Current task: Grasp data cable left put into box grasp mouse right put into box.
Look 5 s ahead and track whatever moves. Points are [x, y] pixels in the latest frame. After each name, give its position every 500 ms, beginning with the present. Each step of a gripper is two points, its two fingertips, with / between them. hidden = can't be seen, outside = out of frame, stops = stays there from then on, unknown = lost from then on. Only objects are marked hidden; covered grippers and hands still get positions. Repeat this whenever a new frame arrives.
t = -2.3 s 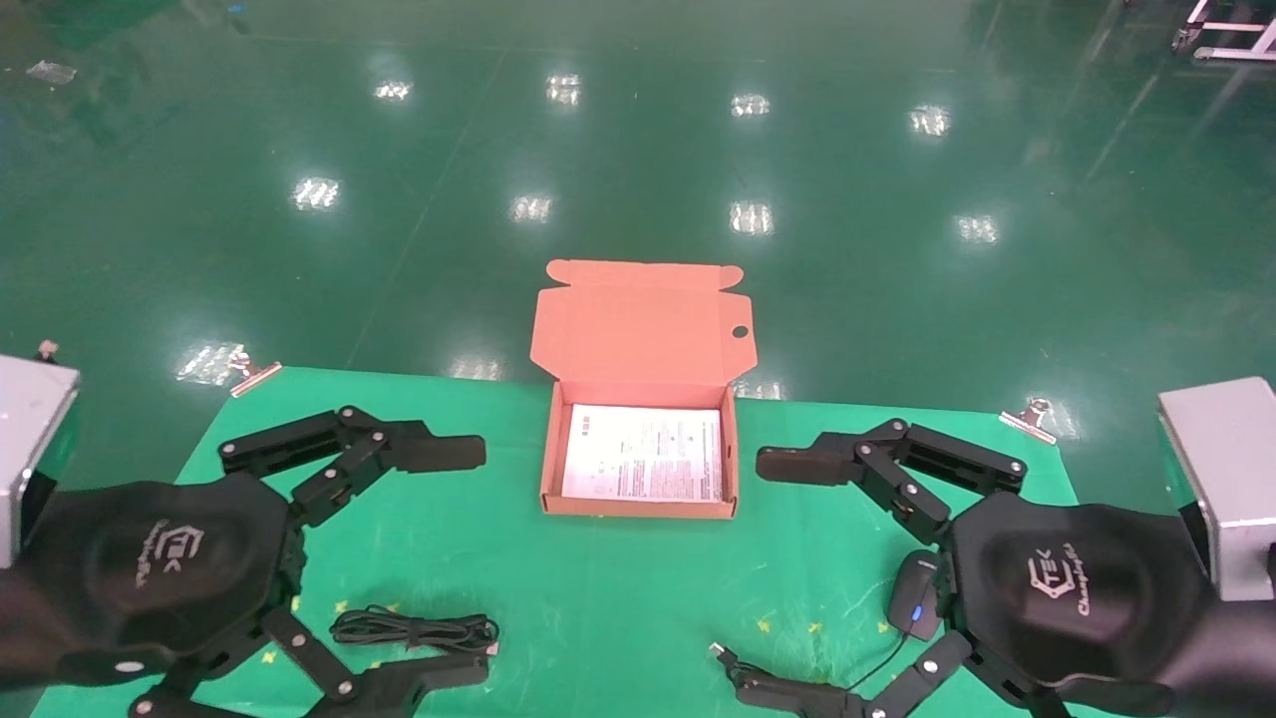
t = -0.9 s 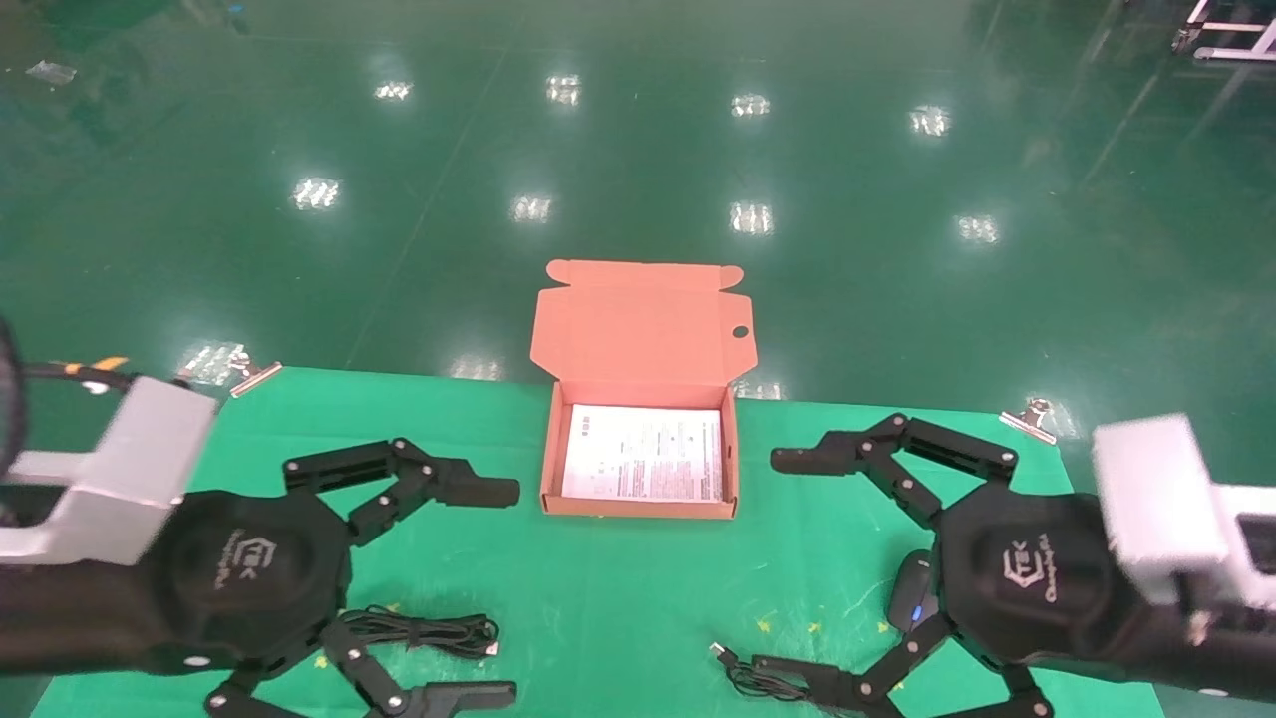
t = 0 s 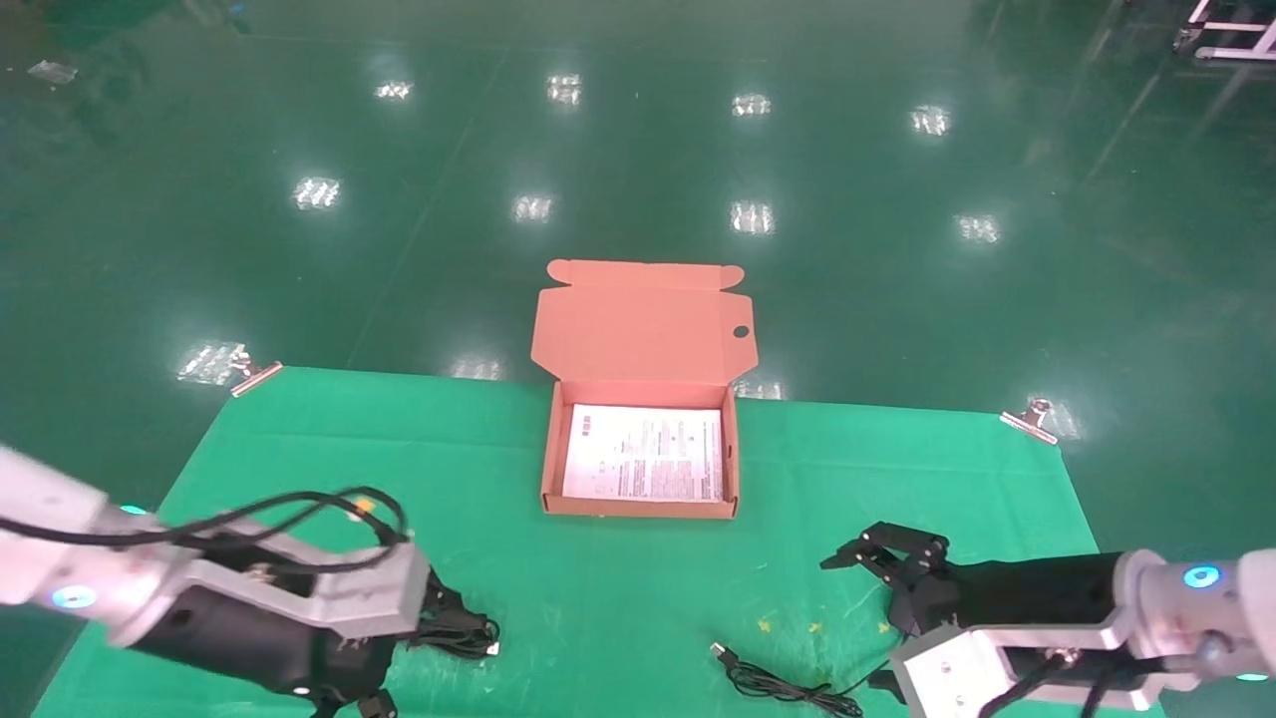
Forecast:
black coiled data cable: [415, 632] [415, 632] [415, 632] [415, 632] [415, 633] [415, 634] [417, 632] [423, 593] [431, 460] [446, 303] [443, 224]
black wired mouse: [919, 592] [919, 592] [919, 592] [919, 592] [919, 592] [919, 592] [920, 591] [915, 568] [780, 408] [680, 308] [662, 312]
robot's left gripper: outside/[473, 638] outside/[434, 631] [395, 698]/[408, 616] [391, 684]/[399, 605] [393, 676]/[399, 603] [397, 667]/[402, 616] [401, 652]/[403, 633] [406, 614]/[407, 606] [410, 456]/[411, 449] [428, 290]/[428, 283] [417, 230]/[416, 222]
robot's right gripper: [871, 680]/[833, 588] outside/[839, 631] outside/[825, 655] outside/[817, 653] outside/[817, 646] outside/[813, 662] [817, 703]/[813, 681] [829, 628]/[828, 623] [802, 336]/[804, 332] [673, 176]/[675, 171] [629, 143]/[631, 138]

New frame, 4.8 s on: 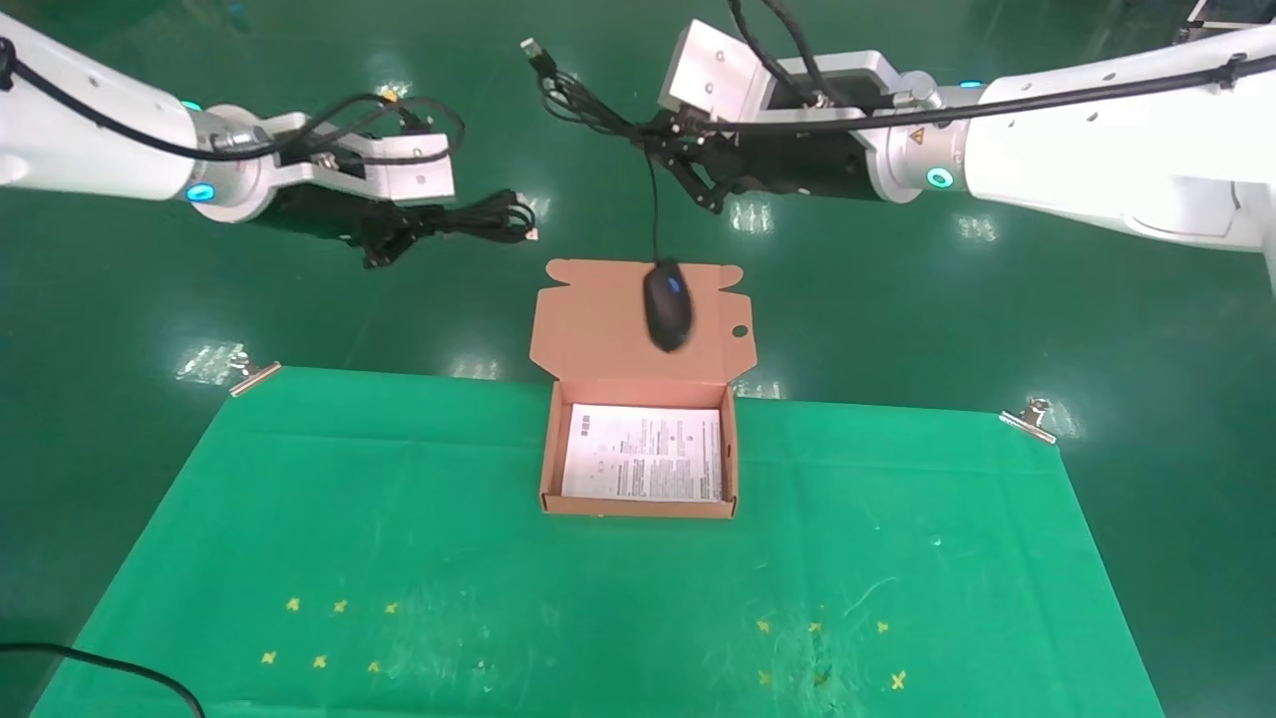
black coiled data cable: [457, 219] [424, 231] [382, 252] [362, 264] [361, 265] [361, 265] [412, 283] [498, 313] [592, 373] [660, 441] [651, 459]
black wired mouse: [668, 305] [652, 322] [624, 370] [609, 422] [609, 450] [611, 458] [616, 464] stops
robot's left gripper: [425, 240]/[425, 232] [396, 237]/[395, 229] [340, 274]/[339, 266] [325, 281]/[324, 274] [324, 283]/[323, 276] [323, 283]/[322, 276] [340, 289]/[339, 282] [464, 325]/[464, 318] [565, 377]/[565, 370] [628, 438]/[628, 431] [635, 455]/[636, 445]
robot's right gripper: [642, 151]/[643, 145] [622, 162]/[623, 156] [616, 286]/[616, 282] [600, 355]/[601, 351] [652, 401]/[653, 397] [642, 422]/[643, 418] [644, 415]/[646, 410] [706, 381]/[714, 359] [834, 337]/[860, 288] [885, 338]/[925, 269] [888, 335]/[931, 263]

